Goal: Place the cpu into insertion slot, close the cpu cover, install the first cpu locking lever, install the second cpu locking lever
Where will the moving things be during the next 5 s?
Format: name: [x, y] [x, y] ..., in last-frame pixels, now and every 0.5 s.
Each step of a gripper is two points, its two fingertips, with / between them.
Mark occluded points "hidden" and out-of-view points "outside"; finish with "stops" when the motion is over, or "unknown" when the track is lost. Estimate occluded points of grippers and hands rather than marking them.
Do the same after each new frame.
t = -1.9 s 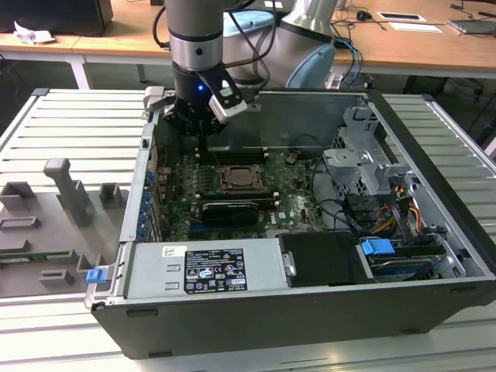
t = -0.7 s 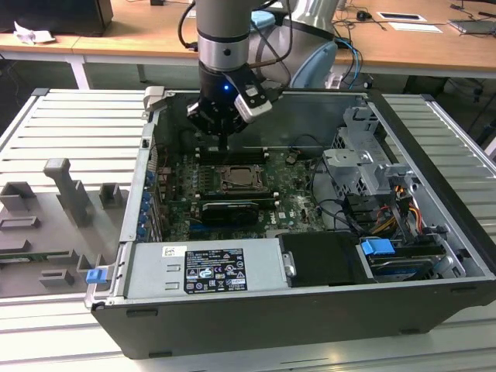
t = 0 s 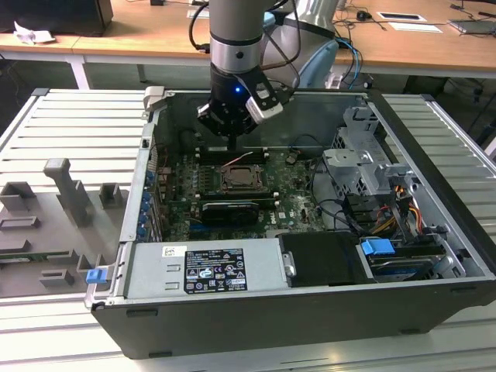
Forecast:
gripper: [232, 151]/[231, 151] [232, 153]/[232, 153] [232, 154]/[232, 154] [232, 155]/[232, 155] [232, 156]/[232, 156] [236, 157]/[236, 157] [244, 160]/[244, 160] [247, 162]/[247, 162] stops

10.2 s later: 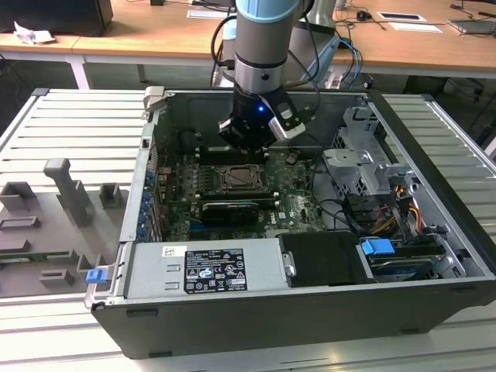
gripper: [250, 164]/[249, 164] [250, 161]/[250, 161] [250, 164]/[250, 164] [251, 167]/[251, 167] [251, 165]/[251, 165] [252, 169]/[252, 169] [252, 169]/[252, 169] [253, 178]/[252, 178] [243, 181]/[243, 181] [240, 183]/[240, 183] [239, 185]/[239, 185]

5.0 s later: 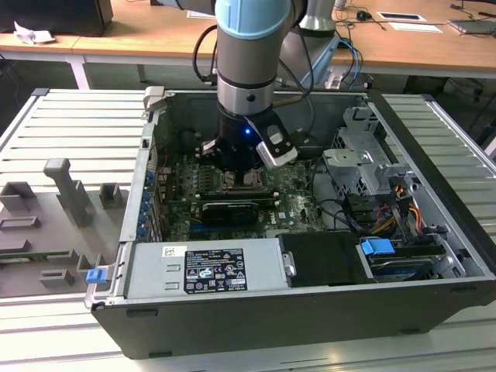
second metal cpu locking lever: [240, 181] [240, 182] [239, 184] [239, 185] [239, 185] [239, 186] [238, 188] stops
gripper: [239, 185]/[239, 185] [238, 189]/[238, 189] [234, 191]/[234, 191] [229, 190]/[229, 190] [229, 190]/[228, 190] [229, 191]/[228, 191] [227, 192]/[227, 192] [225, 193]/[224, 193] stops

